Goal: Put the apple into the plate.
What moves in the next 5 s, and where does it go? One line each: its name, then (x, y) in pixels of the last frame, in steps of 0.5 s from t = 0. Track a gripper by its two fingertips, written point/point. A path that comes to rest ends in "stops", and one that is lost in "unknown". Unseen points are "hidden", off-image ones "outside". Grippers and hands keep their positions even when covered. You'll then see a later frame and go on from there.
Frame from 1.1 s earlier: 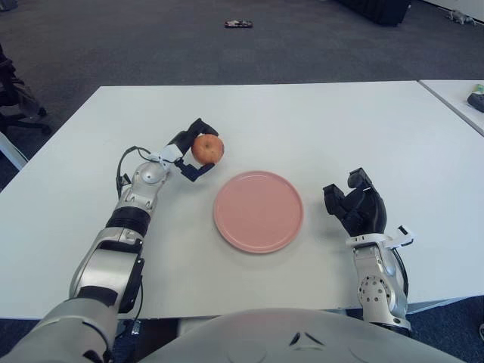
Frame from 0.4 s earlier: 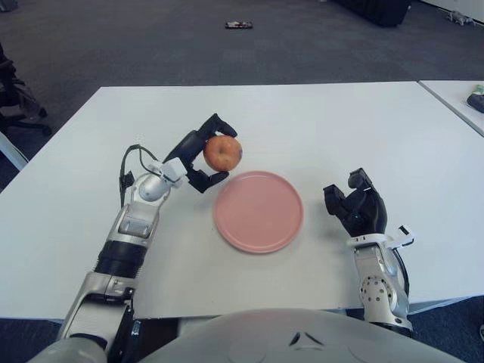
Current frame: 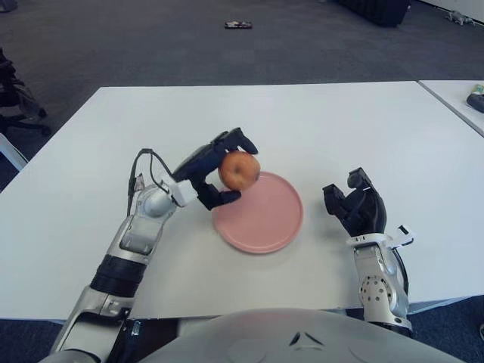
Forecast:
red apple: (239, 170) (253, 203) (253, 219) (256, 213) (259, 210) (261, 205) (261, 202) (259, 200) (264, 198) (268, 203) (269, 212)
left gripper: (240, 194)/(256, 152) (246, 228)/(274, 189) (244, 237)/(275, 209) (247, 232)/(277, 204) (251, 227)/(279, 200) (255, 223)/(282, 191) (256, 223)/(287, 178) (254, 222)/(283, 162) (249, 203)/(261, 135) (230, 176)/(220, 114) (206, 158)/(186, 115)

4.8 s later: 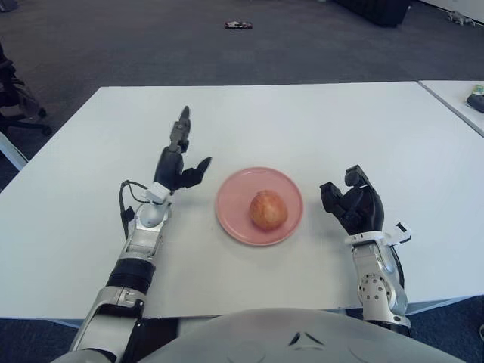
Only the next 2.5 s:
red apple: (268, 210) (269, 215) (270, 220) (265, 222) stops
left gripper: (210, 158)/(187, 107) (200, 159)/(185, 126) (191, 160)/(183, 145) (192, 164)/(190, 157) (193, 169)/(191, 162) (197, 178)/(197, 171)

